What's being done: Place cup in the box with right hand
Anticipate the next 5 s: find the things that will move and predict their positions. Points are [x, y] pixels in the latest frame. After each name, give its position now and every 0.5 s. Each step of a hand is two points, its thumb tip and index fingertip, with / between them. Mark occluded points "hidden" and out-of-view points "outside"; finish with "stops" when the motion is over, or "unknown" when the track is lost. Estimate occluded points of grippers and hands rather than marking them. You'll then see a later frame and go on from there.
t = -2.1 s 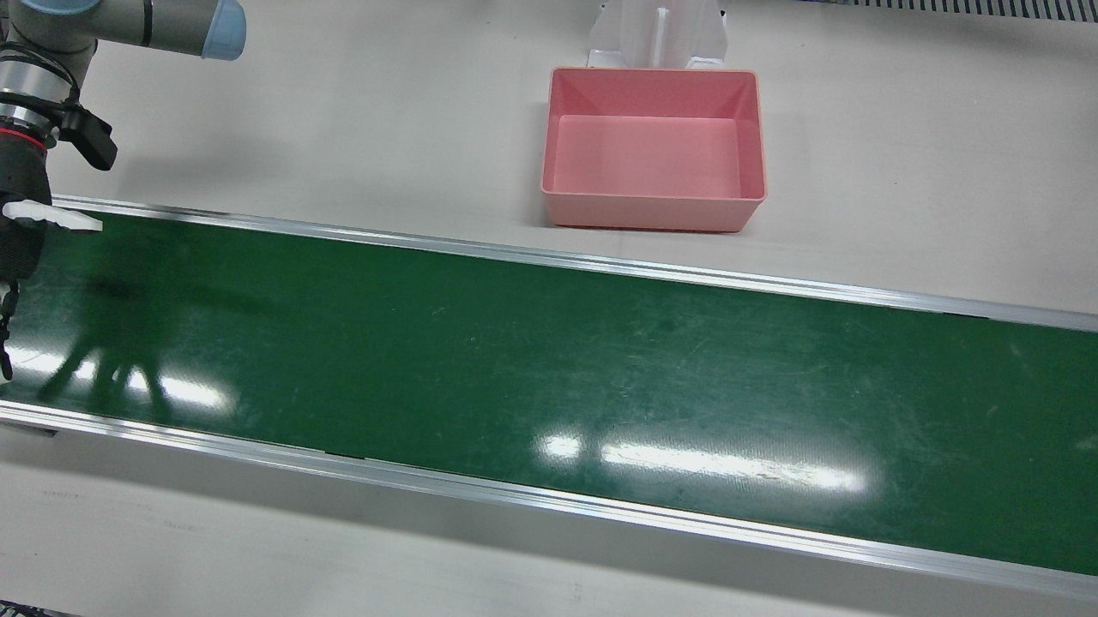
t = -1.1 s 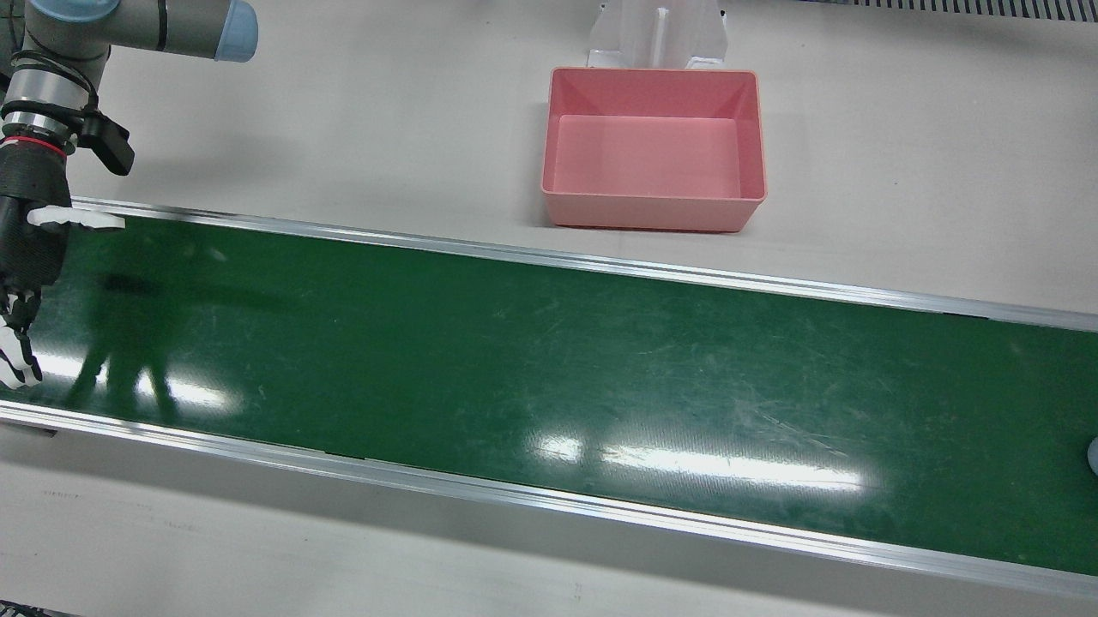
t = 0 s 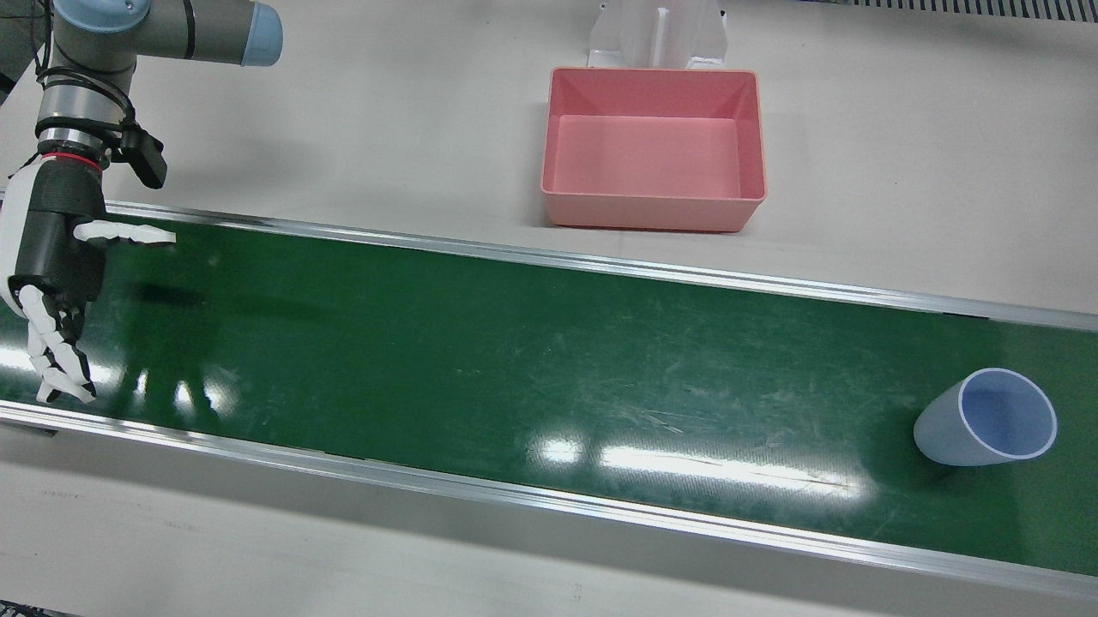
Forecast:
light blue plastic cup: [986, 418] [898, 406] [809, 394] [723, 381] [638, 368] [556, 356] [475, 345] [397, 335] [324, 326] [253, 318] [188, 304]
five-fingered robot hand: [175, 238]/[93, 392] [200, 244]/[117, 395] [225, 250]/[142, 397] [238, 250]/[156, 397] [248, 250]/[169, 396] [253, 253]/[176, 396] [256, 257]/[181, 396] [259, 260]/[187, 396] [258, 266]/[191, 393] [253, 273]/[192, 388] [242, 274]/[187, 377]

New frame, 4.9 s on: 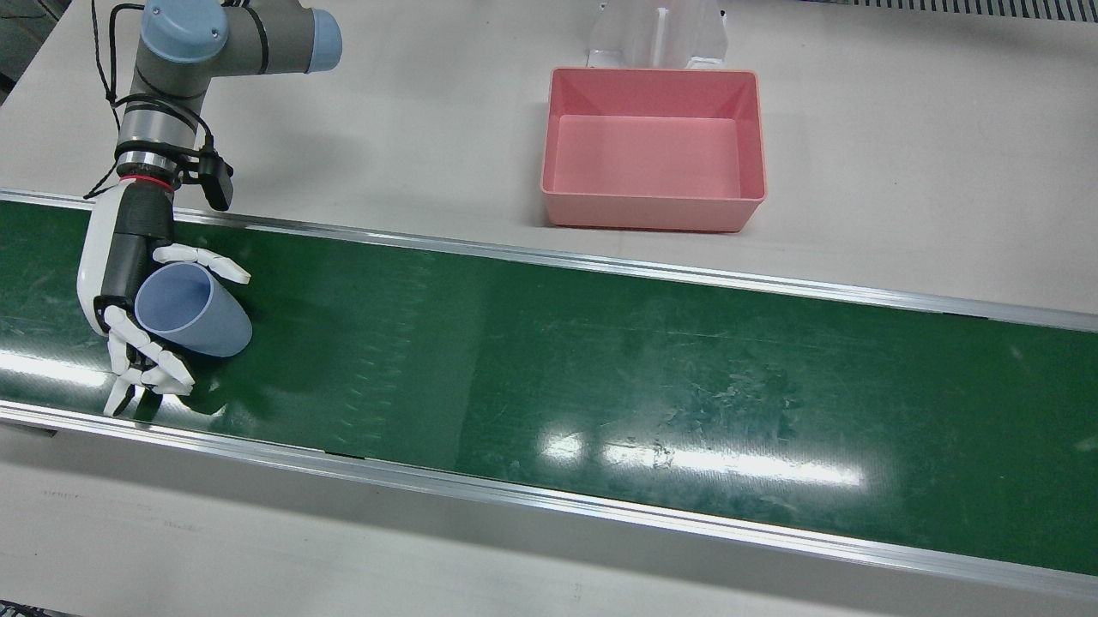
light blue plastic cup: [194, 310] [156, 273] [142, 228] [289, 138] [410, 100] [522, 82] [570, 106] [579, 157] [586, 170] [591, 170] [597, 170]
five-fingered robot hand: [249, 279]/[192, 384] [208, 245]/[162, 344] [190, 203]/[157, 296] [337, 106]/[324, 196] [452, 67]/[452, 150] [554, 51]/[564, 126] [592, 39]/[604, 130] [591, 30]/[600, 152] [467, 43]/[449, 191] [300, 64]/[248, 236] [134, 84]/[47, 282]

